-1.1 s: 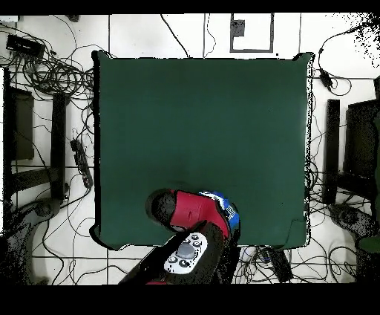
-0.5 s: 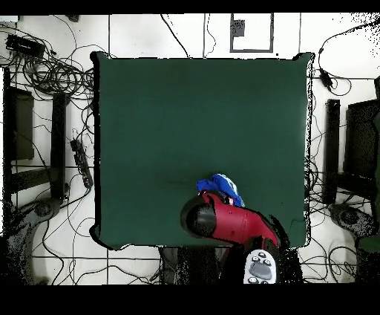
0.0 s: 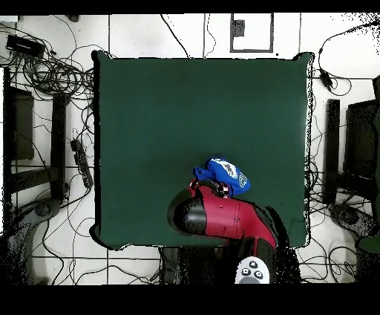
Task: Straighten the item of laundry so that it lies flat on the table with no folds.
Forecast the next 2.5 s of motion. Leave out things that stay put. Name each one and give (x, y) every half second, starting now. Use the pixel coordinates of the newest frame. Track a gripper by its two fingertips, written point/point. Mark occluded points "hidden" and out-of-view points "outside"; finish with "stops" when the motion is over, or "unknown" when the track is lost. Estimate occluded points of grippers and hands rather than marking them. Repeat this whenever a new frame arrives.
blue printed shirt: (224, 177) (224, 162) (230, 127) (221, 95) (232, 118) (237, 146)
gripper: (219, 182)/(219, 182) (218, 169)/(219, 169) (222, 135)/(223, 135) (217, 107)/(217, 107) (227, 132)/(228, 133) (234, 160)/(234, 160)

